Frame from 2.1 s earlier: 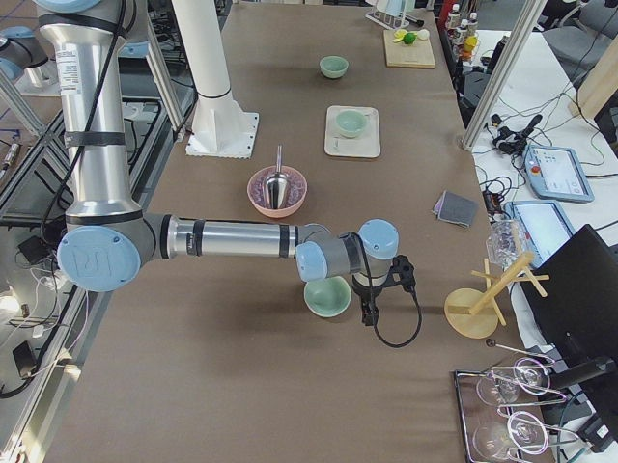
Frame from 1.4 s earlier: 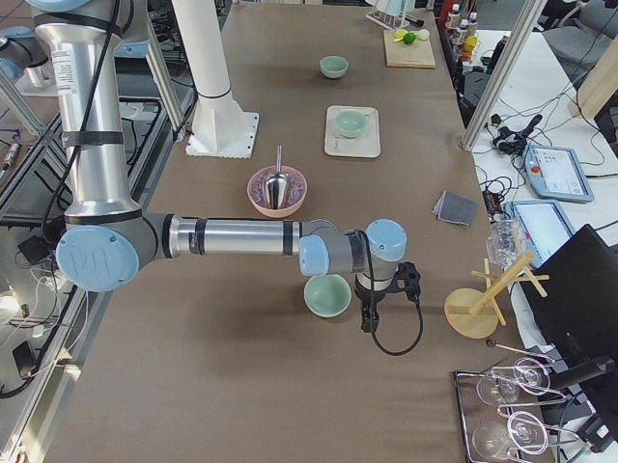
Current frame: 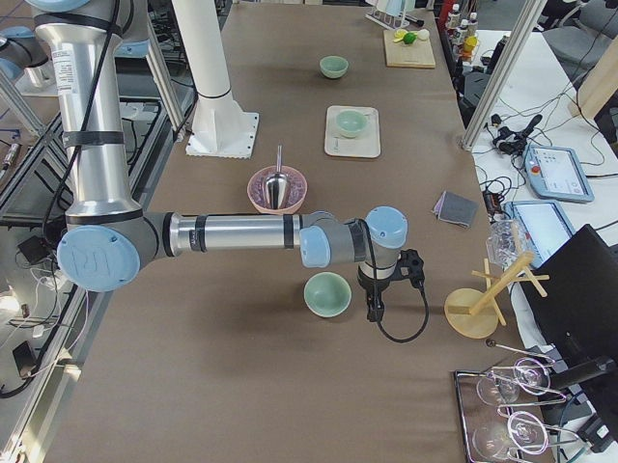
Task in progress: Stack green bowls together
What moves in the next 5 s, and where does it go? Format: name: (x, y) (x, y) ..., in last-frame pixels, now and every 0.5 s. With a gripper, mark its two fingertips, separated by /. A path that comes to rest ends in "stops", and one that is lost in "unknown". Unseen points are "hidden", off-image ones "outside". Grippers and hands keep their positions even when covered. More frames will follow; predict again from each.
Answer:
green bowl: (327, 295) (327, 295) (327, 295) (327, 295) (327, 295) (327, 295) (327, 295) (330, 291) (341, 274) (361, 234) (381, 185)
robot's left gripper: outside/(334, 2) outside/(335, 2) outside/(336, 2) outside/(339, 2) (343, 1)/(343, 7) (345, 2)/(344, 8) (345, 2)/(344, 8) (345, 2)/(345, 8) (345, 21)/(346, 27) (335, 47)/(336, 54) (330, 58)/(330, 63)
robot's right gripper: (365, 285)/(371, 316) (367, 281)/(373, 312) (366, 280)/(373, 310) (362, 278)/(369, 308) (341, 292)/(345, 322) (329, 301)/(332, 329) (329, 304)/(332, 327) (330, 309)/(332, 324) (340, 295)/(340, 297) (371, 244)/(371, 246) (381, 204)/(381, 205)

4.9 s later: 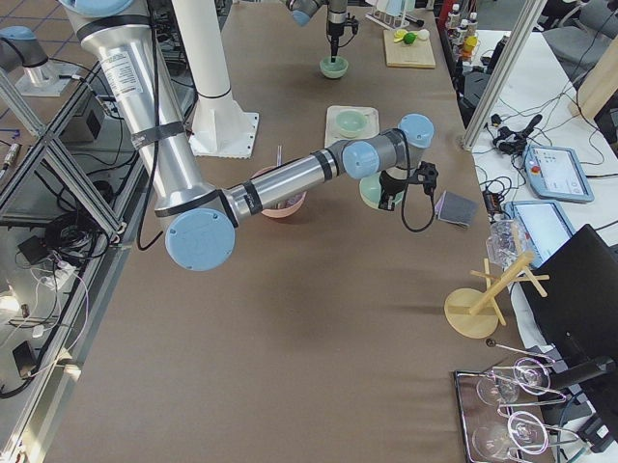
green bowl: (381, 190) (381, 165) (373, 148) (363, 132) (353, 117) stops
green bowl: (334, 67) (333, 70) (341, 68) (349, 66) (358, 64) (363, 70) (361, 84) (355, 102) (353, 110) stops
robot's left gripper: (331, 57)/(331, 63) (330, 62)/(330, 62) (337, 67)/(337, 67) (344, 69)/(344, 70) (349, 66)/(349, 66) (353, 63)/(353, 63) (356, 72)/(356, 72) (351, 92)/(351, 93) (350, 95)/(353, 98) (361, 58)/(363, 64) (353, 26)/(349, 35)
robot's right gripper: (381, 209)/(381, 210) (381, 183)/(381, 184) (371, 152)/(371, 153) (356, 130)/(355, 131) (350, 122)/(350, 123) (348, 123)/(347, 124) (359, 116)/(353, 130) (381, 130)/(374, 152) (389, 143)/(382, 167) (397, 168)/(391, 194) (392, 225)/(393, 254)

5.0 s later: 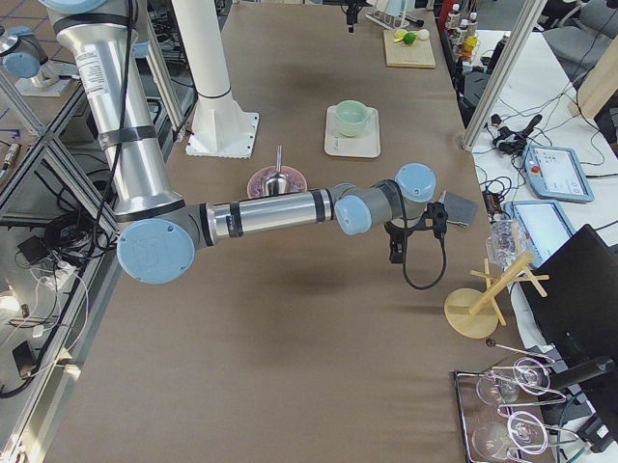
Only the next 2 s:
robot's left gripper: (352, 24)/(348, 33) (340, 13)/(336, 22) (338, 9)/(336, 18) stops
robot's right gripper: (391, 231)/(393, 260) (378, 286)/(385, 319) (369, 306)/(375, 340) stops

